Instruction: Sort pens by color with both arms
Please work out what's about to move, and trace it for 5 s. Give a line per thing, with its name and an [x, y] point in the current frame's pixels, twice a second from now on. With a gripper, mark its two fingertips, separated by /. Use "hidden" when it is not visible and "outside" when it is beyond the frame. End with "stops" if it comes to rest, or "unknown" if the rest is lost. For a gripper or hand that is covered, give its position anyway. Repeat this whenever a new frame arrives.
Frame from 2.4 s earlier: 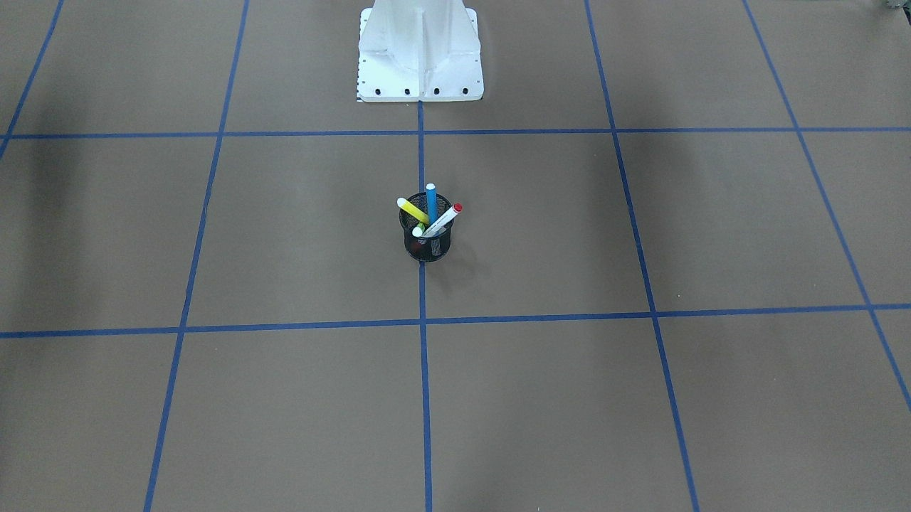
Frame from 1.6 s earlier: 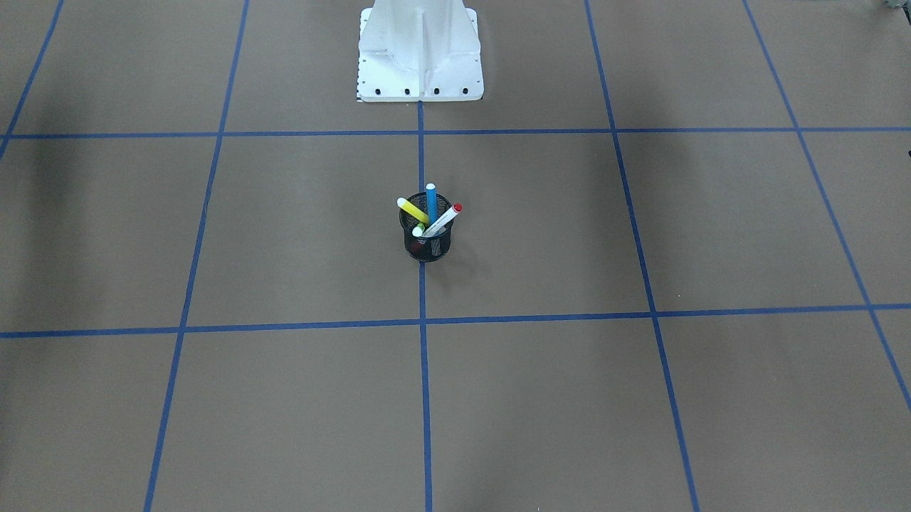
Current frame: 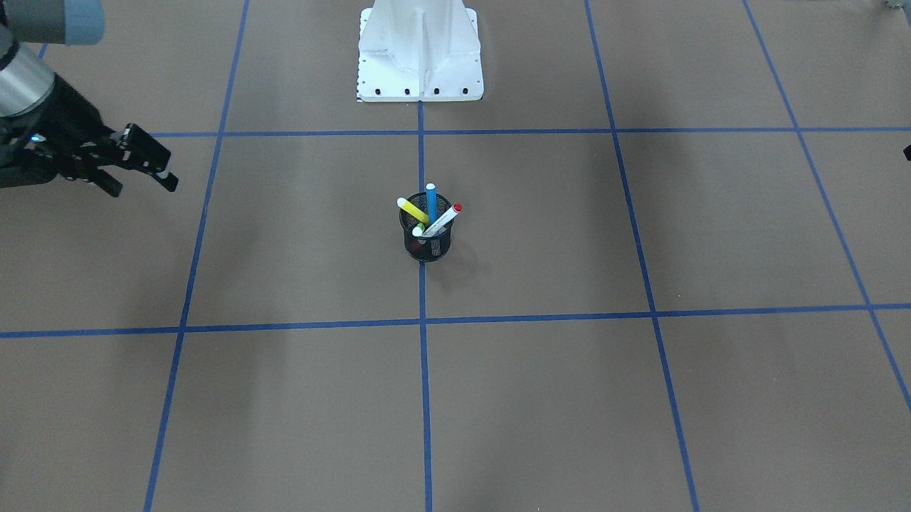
blue highlighter pen: [433, 216] [433, 216] [433, 216] [433, 216] [433, 216] [433, 216] [428, 210] [423, 202] [410, 213] [381, 259] [354, 306]
robot's right gripper: [173, 188]/[121, 193] [337, 162]/[286, 170] [427, 143]/[383, 153] [445, 158]/[405, 169] [447, 184]/[411, 193] [444, 193]/[413, 200] [438, 194]/[424, 197] [437, 186]/[428, 188] [409, 159]/[398, 161] [375, 169]/[363, 171] [356, 280]/[343, 281]

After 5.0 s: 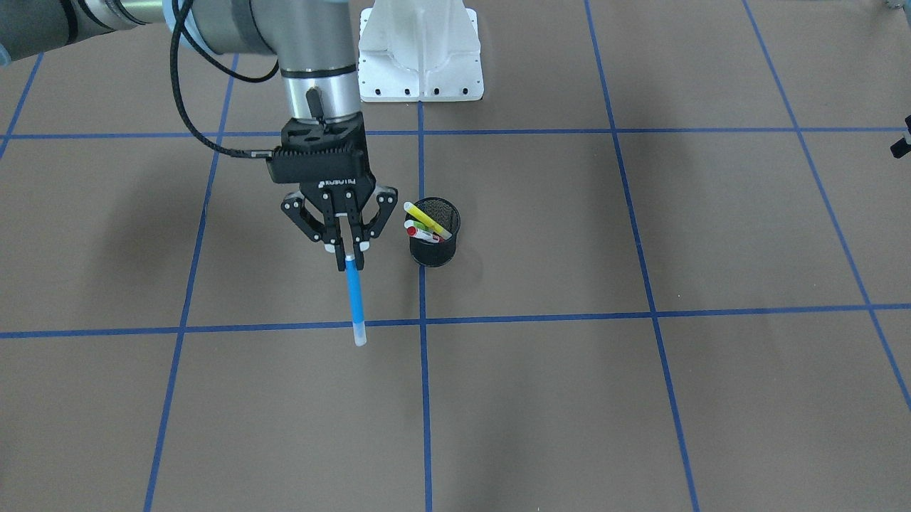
blue highlighter pen: [354, 302] [345, 358] [336, 414] [335, 422] [337, 411] stops
robot's left gripper: outside/[894, 154] outside/[894, 151] outside/[894, 151] outside/[894, 153] [908, 179]/[859, 174] [803, 196]/[757, 200] [641, 196]/[592, 210] [513, 226]/[462, 252] [448, 233]/[401, 260] [425, 225]/[389, 246] [429, 232]/[401, 248]
robot's right gripper: [357, 269]/[344, 270] [339, 380]/[327, 380] [337, 401]/[325, 401] [340, 390]/[329, 391] [346, 373]/[302, 376] [305, 326]/[246, 334] [168, 309]/[107, 317] [35, 271]/outside outside outside outside

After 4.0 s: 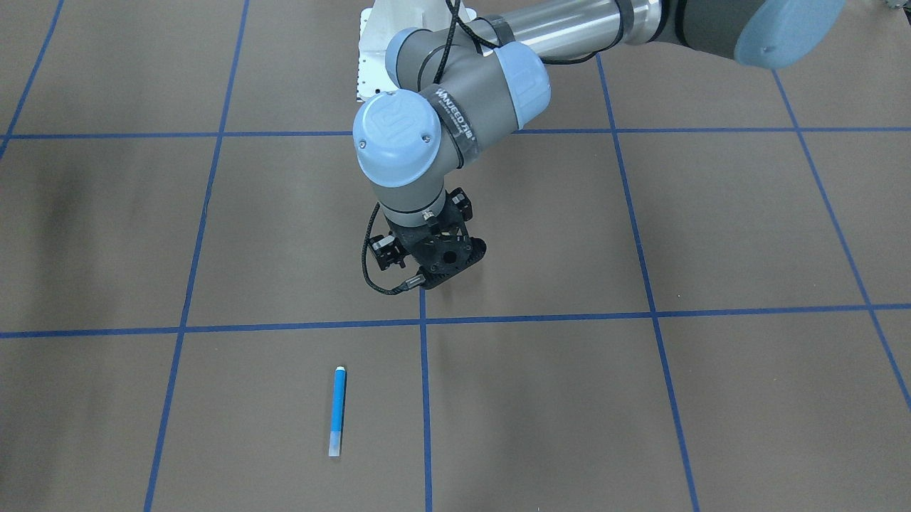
white marker with red cap: hidden hidden hidden hidden hidden [431, 216] [461, 272] [494, 334] [513, 399] [508, 436] [486, 443]
robot's left gripper: [450, 234]/[403, 261] [426, 225]/[388, 246] [429, 232]/[400, 248] [429, 233]/[412, 243] [427, 227]/[418, 233] [439, 214]/[429, 221] [478, 231]/[467, 236] [510, 303]/[499, 307] [528, 388]/[517, 393] [523, 428]/[512, 432] [507, 437]/[495, 441]
robot's right gripper: outside outside outside outside outside outside [8, 254]/outside [121, 246]/[62, 243] [246, 226]/[192, 215] [317, 211]/[264, 197] [355, 202]/[303, 187]

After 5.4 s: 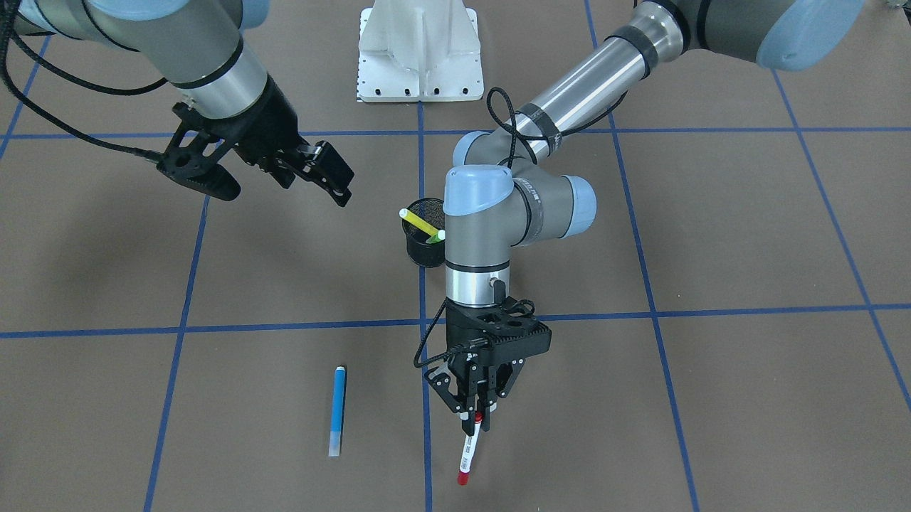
white marker with red cap: [470, 448] [442, 439] [414, 431] [412, 409] stops
robot's left gripper: [481, 428]/[469, 432] [441, 413]/[429, 416] [424, 411]/[412, 414] [420, 405]/[406, 409] [444, 390]/[381, 398] [580, 368]/[519, 370] [748, 338]/[688, 332] [795, 328]/[736, 321] stops
robot's right gripper: [344, 200]/[292, 184] [296, 192]/[246, 175] [285, 188]/[236, 171] [288, 187]/[238, 170] [297, 188]/[248, 171] [352, 193]/[301, 178] [438, 209]/[380, 202] [468, 221]/[415, 227] [466, 228]/[421, 242] [457, 232]/[427, 243] [450, 236]/[435, 241]

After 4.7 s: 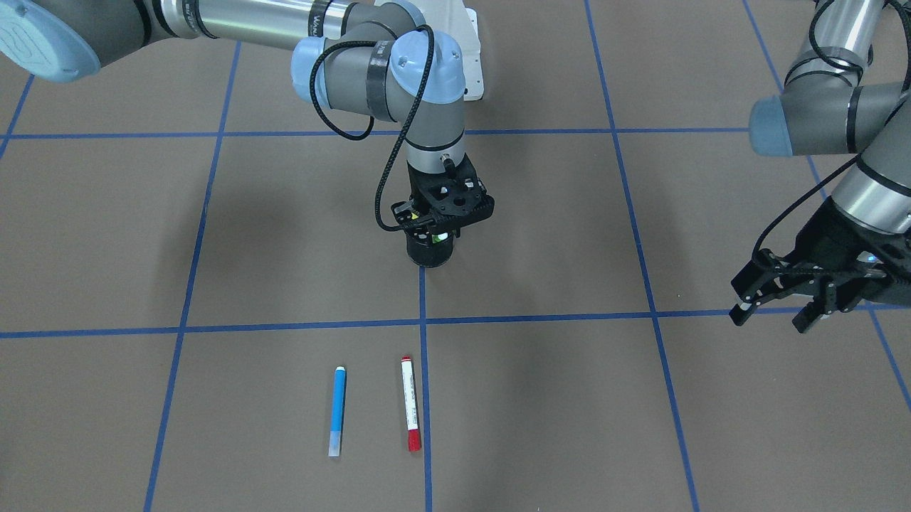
green highlighter pen: [431, 240] [430, 254] [429, 267] [429, 280] [431, 325] [434, 375] [437, 422] [442, 415] [447, 407] [454, 382] [451, 379]
robot's left gripper: [794, 329]/[734, 321] [794, 329]/[735, 322] [794, 329]/[734, 321] [792, 326]/[733, 320] [789, 323]/[732, 318] [739, 297]/[686, 292] [639, 252]/[592, 246] [608, 226]/[562, 218] [602, 215]/[557, 207] stops
robot's right gripper: [457, 233]/[427, 243] [447, 236]/[437, 240] [433, 220]/[422, 223] [432, 259]/[419, 262] [442, 344]/[429, 346] [442, 386]/[428, 387] [444, 408]/[431, 409] [456, 400]/[444, 402] [457, 397]/[445, 399] [470, 392]/[443, 396] [473, 361]/[415, 374]

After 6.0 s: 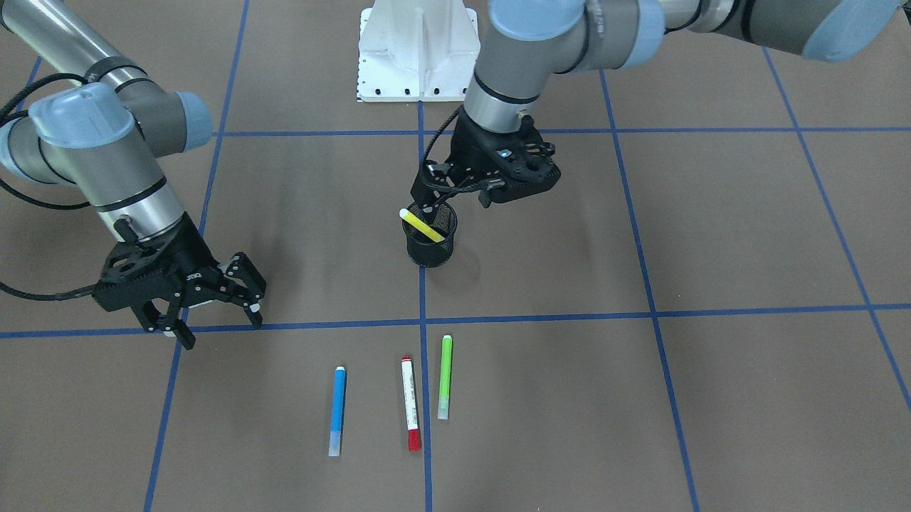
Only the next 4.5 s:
yellow highlighter pen: [424, 228] [424, 228] [424, 228] [424, 228] [424, 228] [424, 227] [423, 227] [432, 230] [451, 238] [470, 245]
robot's left gripper: [483, 206]/[432, 220] [424, 214]/[373, 241] [434, 207]/[397, 244] [426, 192]/[398, 228] [419, 199]/[401, 221] [418, 200]/[402, 221] [413, 206]/[403, 217] [407, 203]/[401, 210] [426, 176]/[419, 182] [465, 207]/[455, 211]
robot's right gripper: [263, 326]/[201, 346] [214, 322]/[152, 339] [205, 320]/[144, 336] [205, 320]/[143, 336] [201, 323]/[139, 337] [199, 326]/[137, 340] [200, 327]/[138, 340] [201, 326]/[139, 339] [205, 324]/[143, 338] [209, 321]/[148, 335]

